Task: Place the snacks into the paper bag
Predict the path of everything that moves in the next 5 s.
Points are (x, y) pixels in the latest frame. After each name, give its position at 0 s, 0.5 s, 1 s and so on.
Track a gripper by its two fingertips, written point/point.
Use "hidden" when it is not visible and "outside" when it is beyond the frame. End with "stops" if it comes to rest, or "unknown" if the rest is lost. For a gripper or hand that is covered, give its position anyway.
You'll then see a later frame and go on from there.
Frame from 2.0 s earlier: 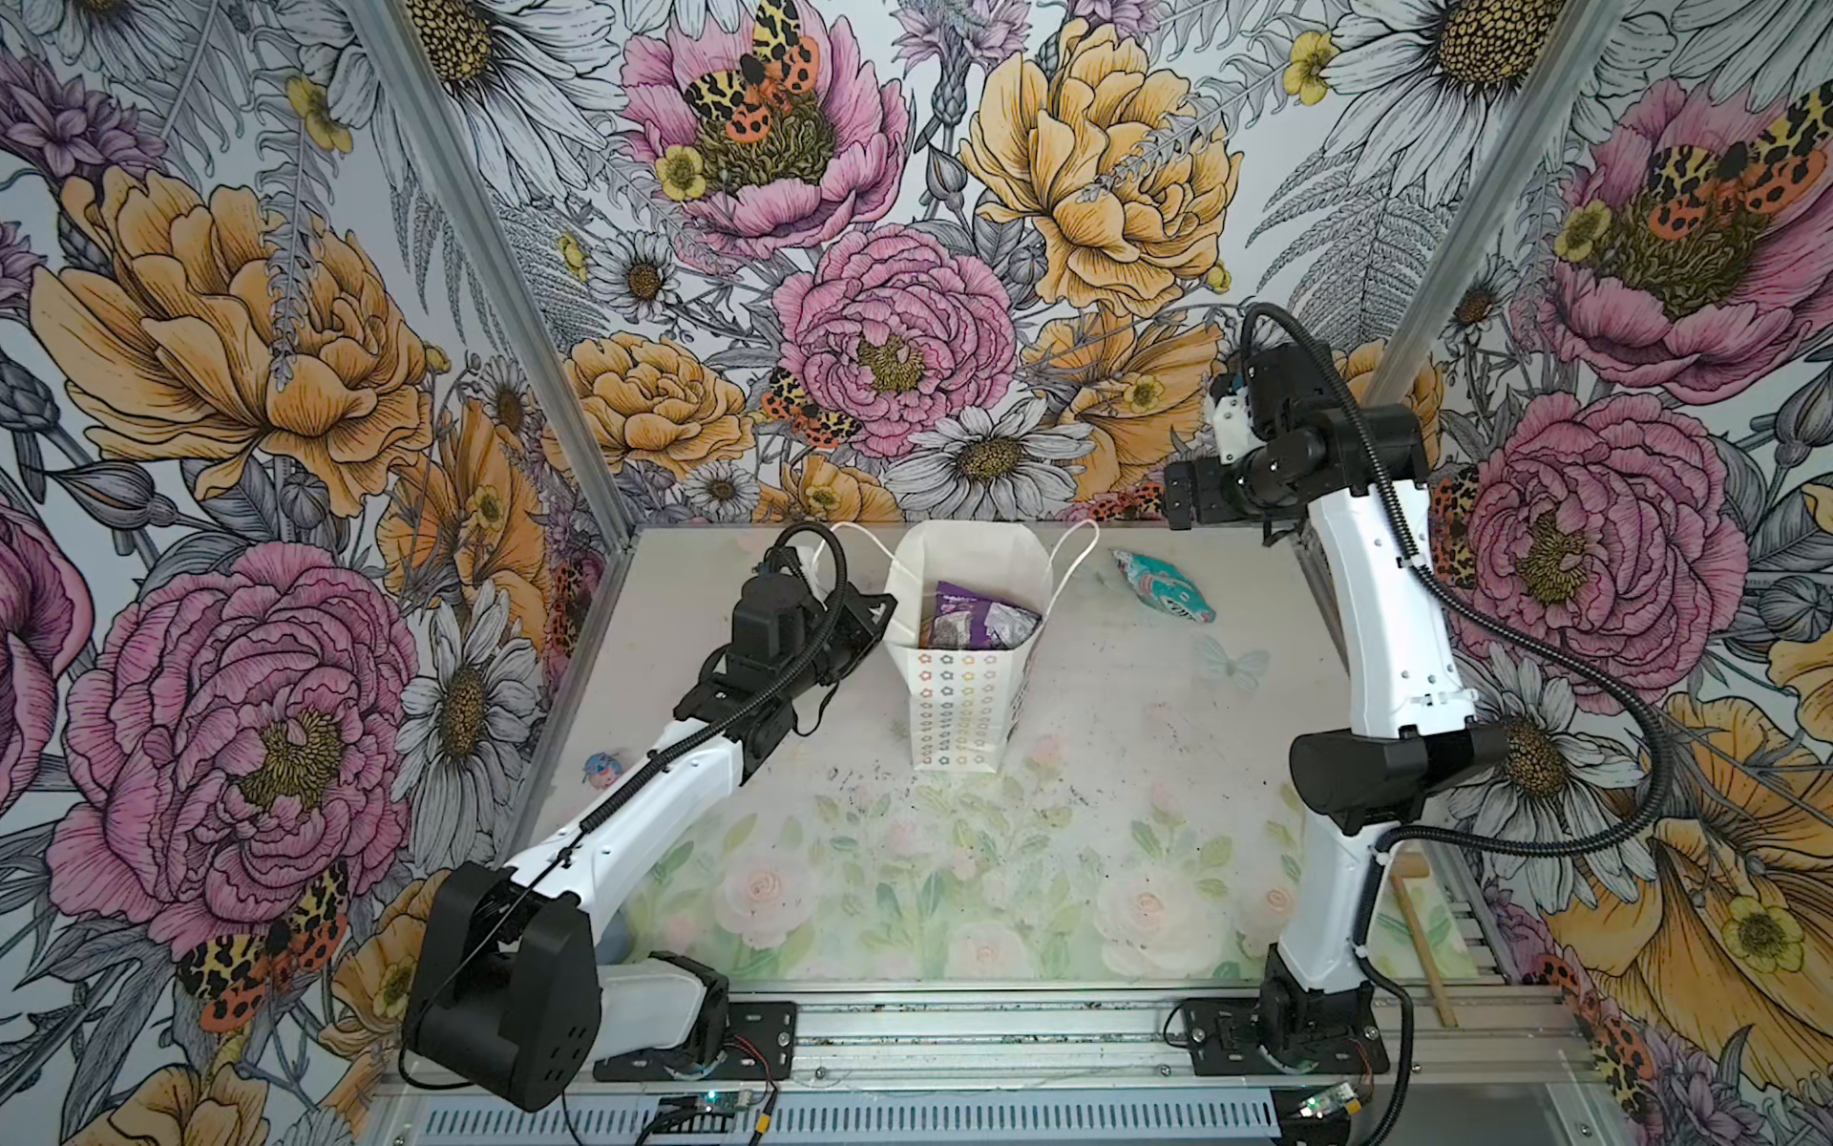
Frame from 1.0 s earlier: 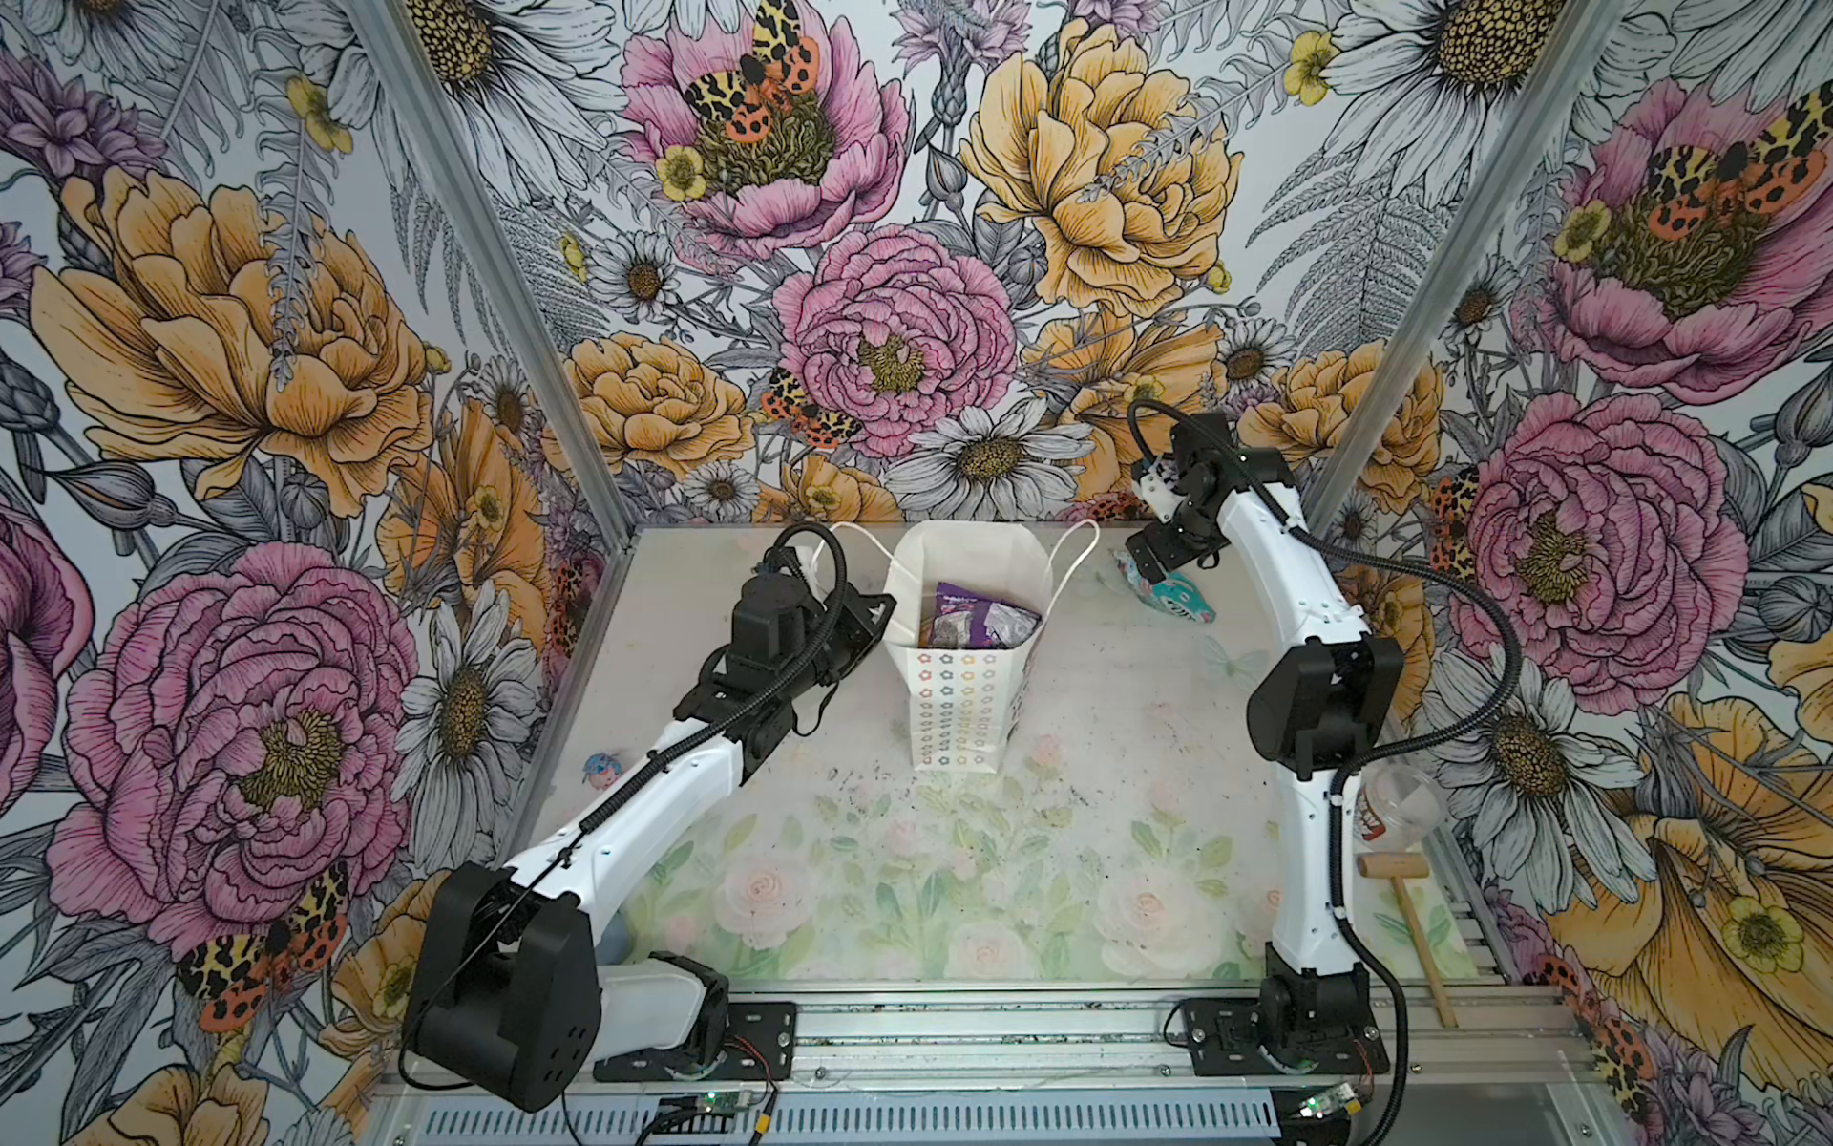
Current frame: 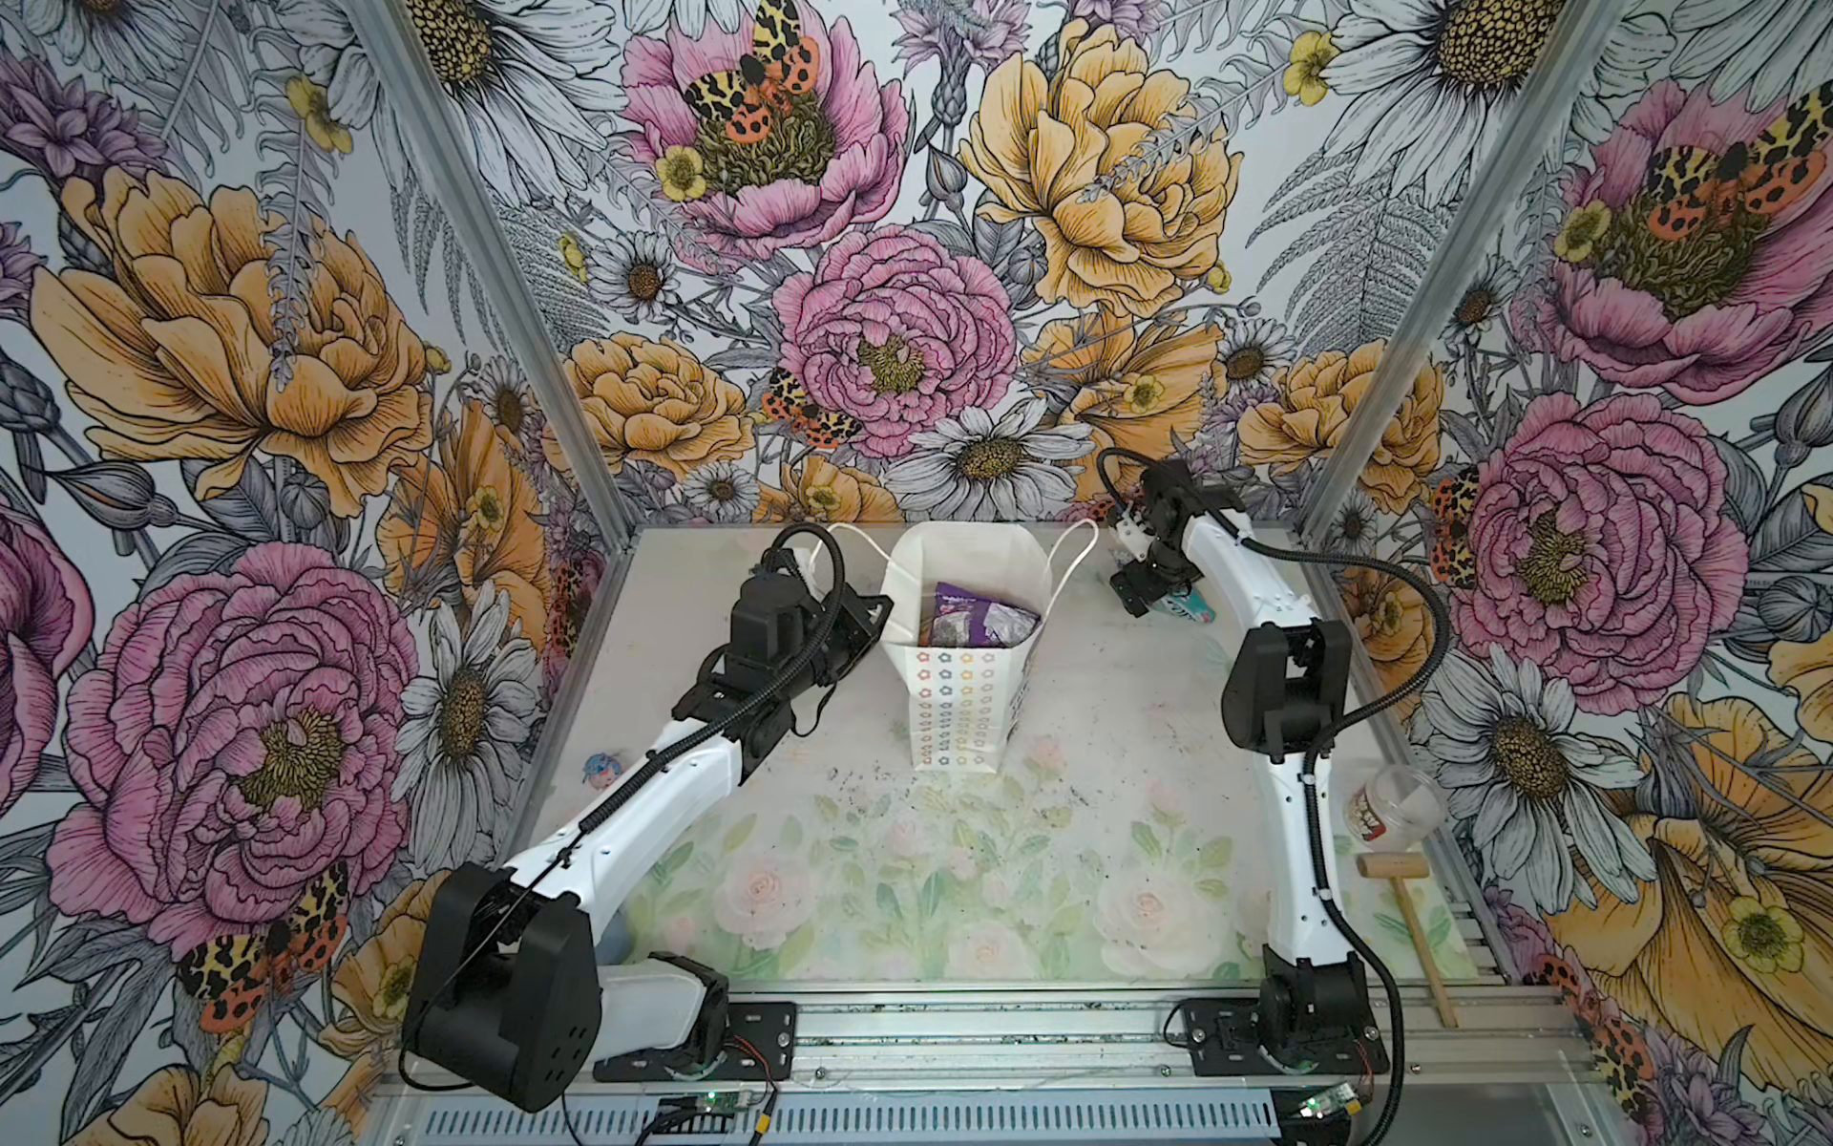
teal candy packet: (1163, 584) (1163, 584) (1163, 584) (1163, 587) (1157, 590) (1160, 587) (1169, 521) (1151, 423) (1076, 406) (1025, 470) (980, 513)
right gripper: (1131, 616)/(1111, 582) (1137, 613)/(1117, 579) (1146, 607)/(1126, 570) (1149, 605)/(1126, 570) (1146, 599)/(1128, 564) (1154, 584)/(1154, 559) (1166, 524)/(1169, 513) (1148, 436)/(1151, 427) (1076, 423)/(1080, 413) (1019, 485)/(1024, 477) (974, 523)/(977, 514)

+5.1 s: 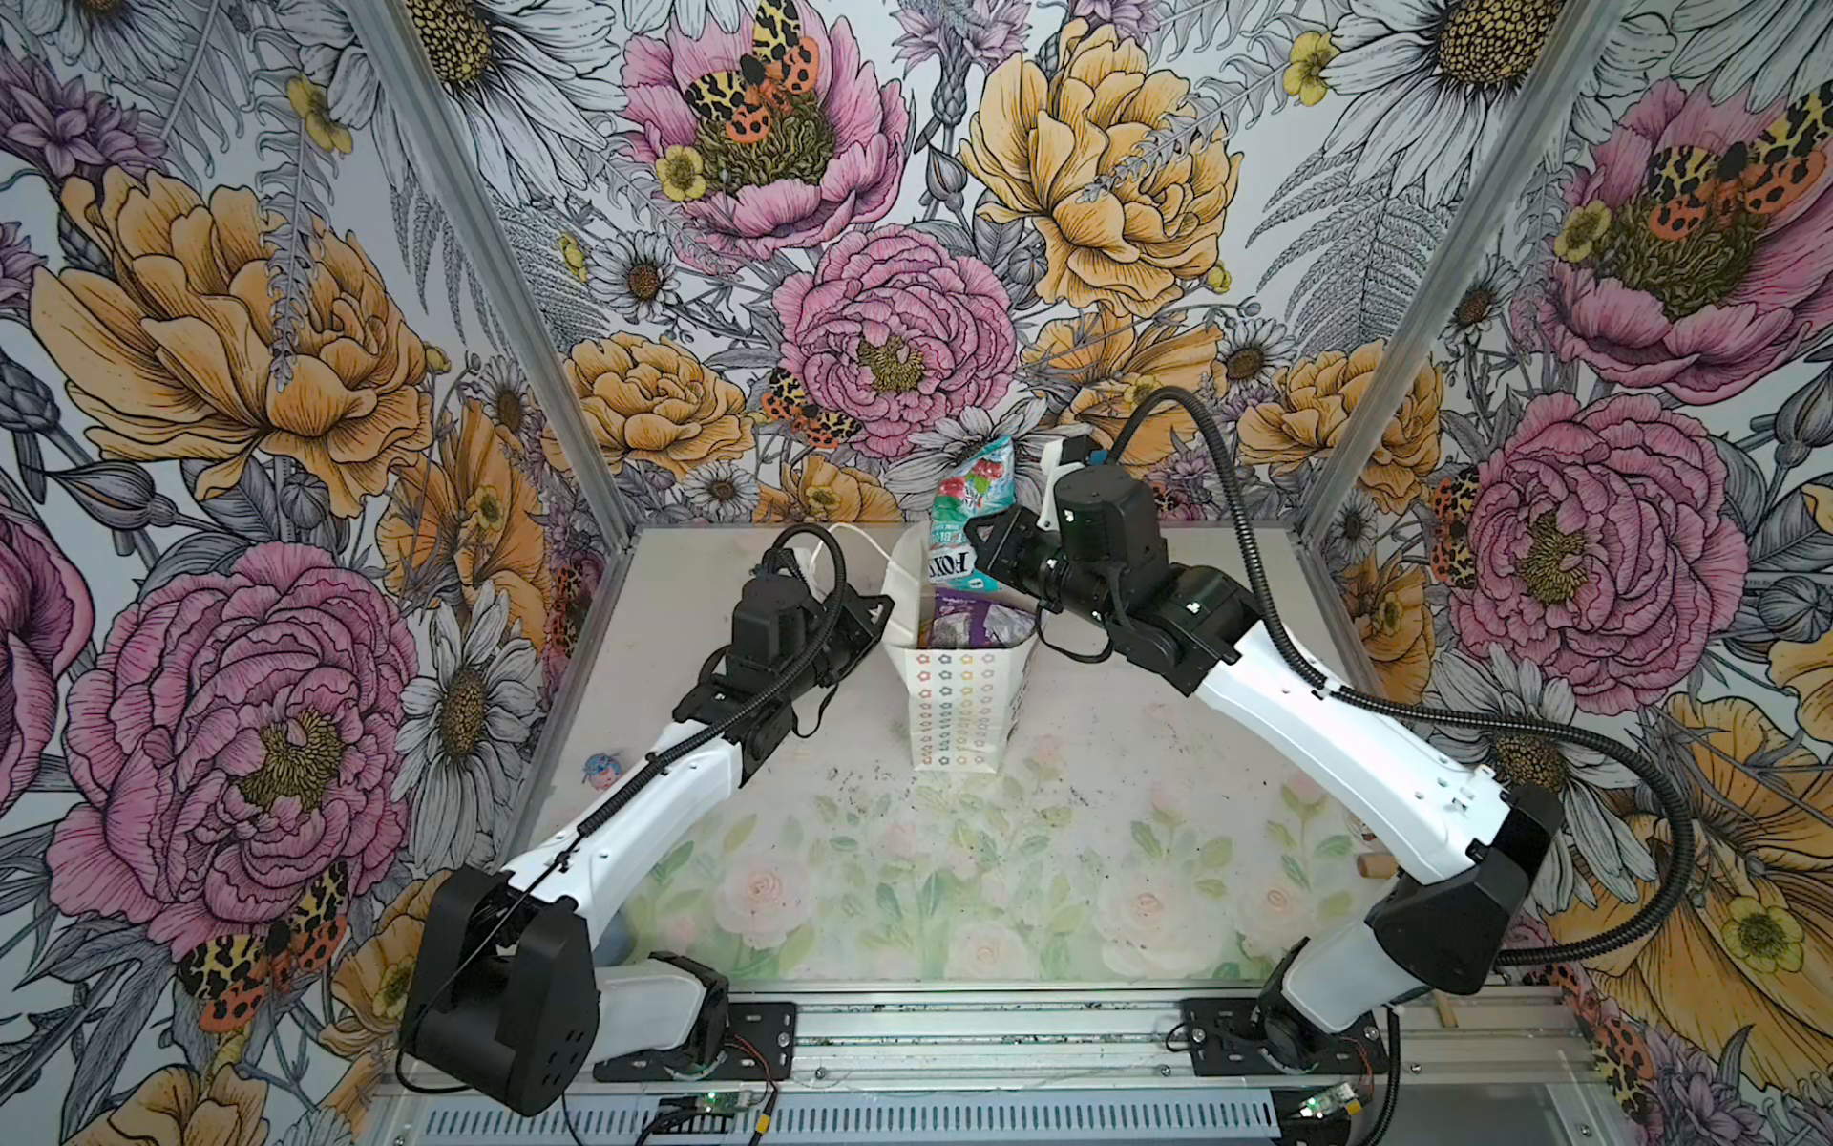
teal candy packet: (971, 521) (962, 547) (959, 584) (955, 589) (949, 595) (948, 596) (948, 600) (951, 604) stops
right gripper: (965, 530)/(968, 521) (957, 556)/(959, 547) (957, 593)/(959, 584) (947, 600)/(950, 592) (936, 606)/(939, 598) (934, 607)/(936, 599) (930, 607)/(934, 594) (924, 604)/(925, 580) (920, 600)/(913, 567) (919, 582)/(912, 542) (908, 574)/(898, 536)

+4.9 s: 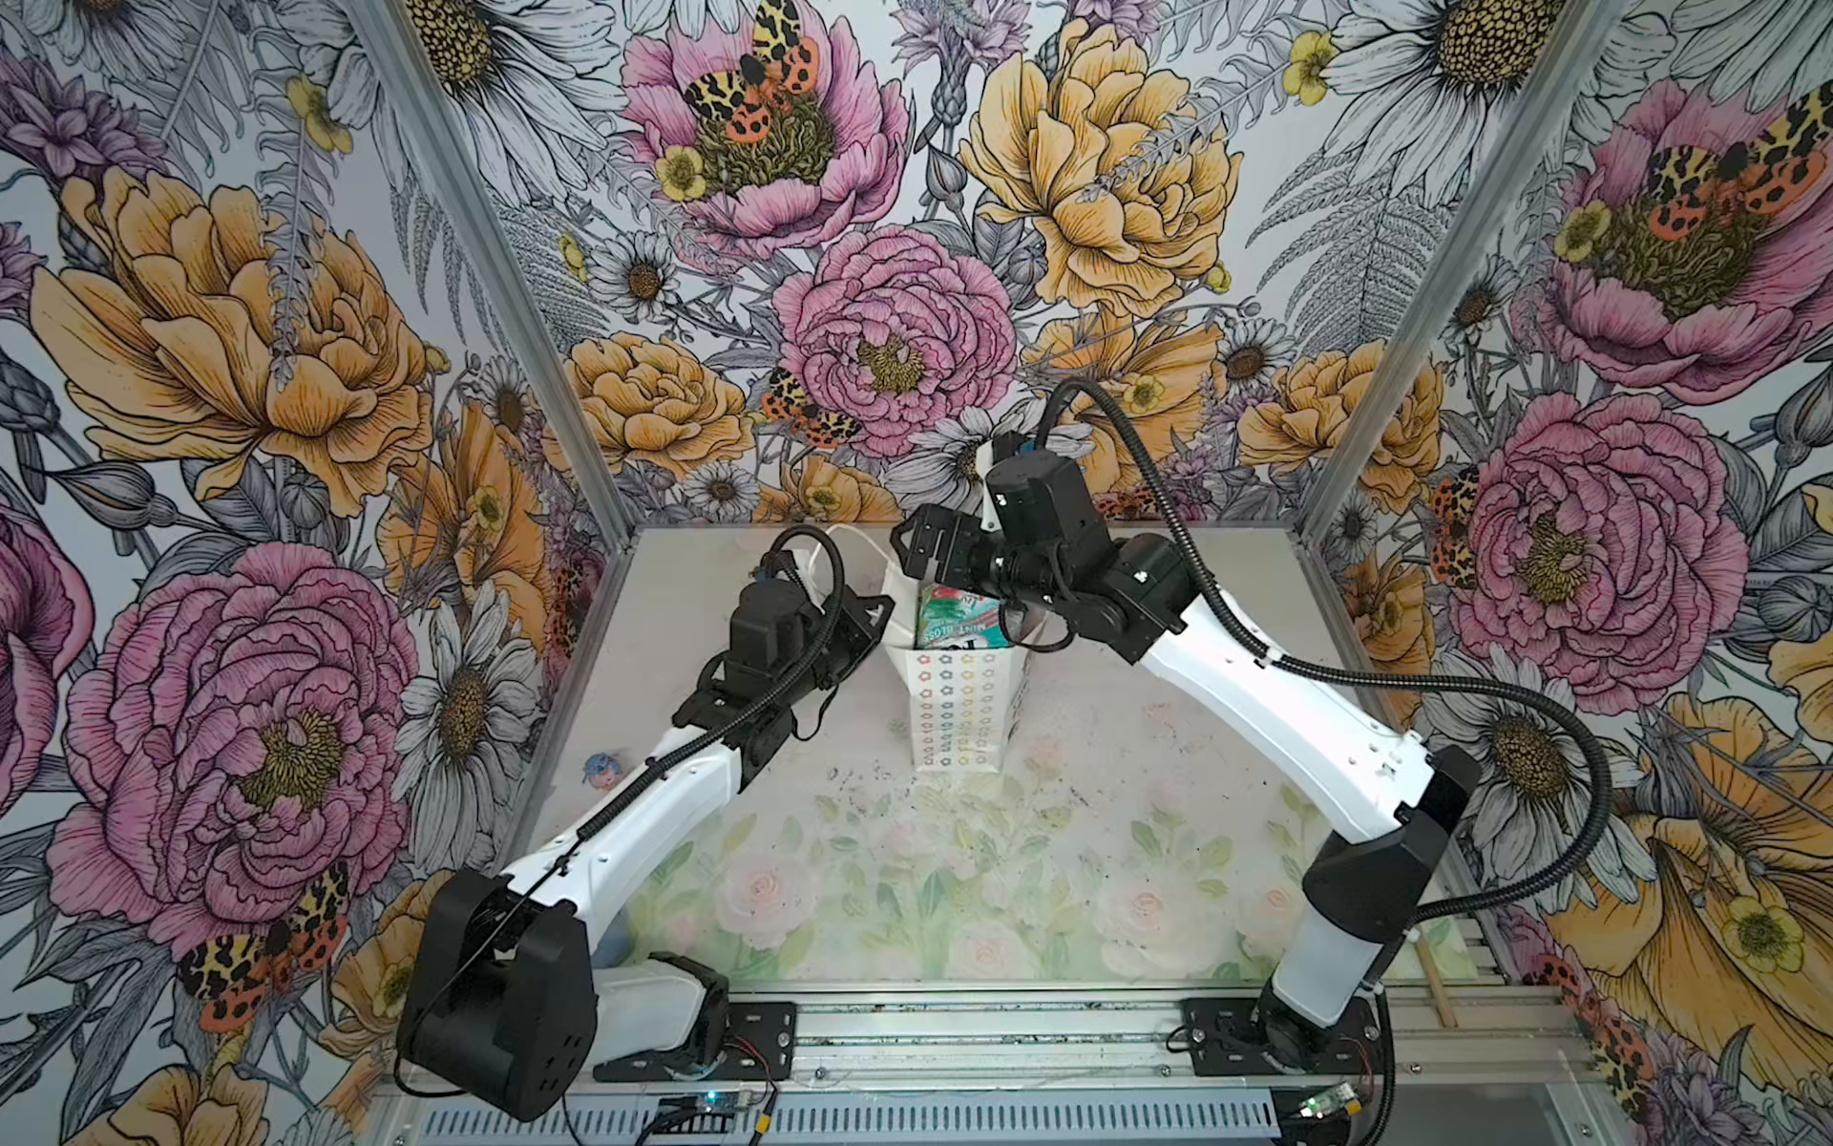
left gripper: (888, 596)/(894, 602) (888, 596)/(894, 602) (879, 583)/(894, 588) (850, 578)/(873, 580) (799, 567)/(828, 567) (730, 562)/(799, 544) (676, 567)/(753, 547) (676, 590)/(756, 579) (667, 637)/(744, 629) (669, 666)/(739, 663) (678, 656)/(746, 653)
right gripper: (905, 573)/(894, 533) (919, 579)/(914, 547) (916, 584)/(911, 556) (930, 575)/(917, 541) (962, 550)/(934, 504) (1097, 622)/(1051, 559) (1186, 693)/(1166, 625) (1200, 705)/(1197, 642) (1186, 708)/(1186, 649) (1179, 710)/(1182, 653) (1175, 719)/(1182, 661)

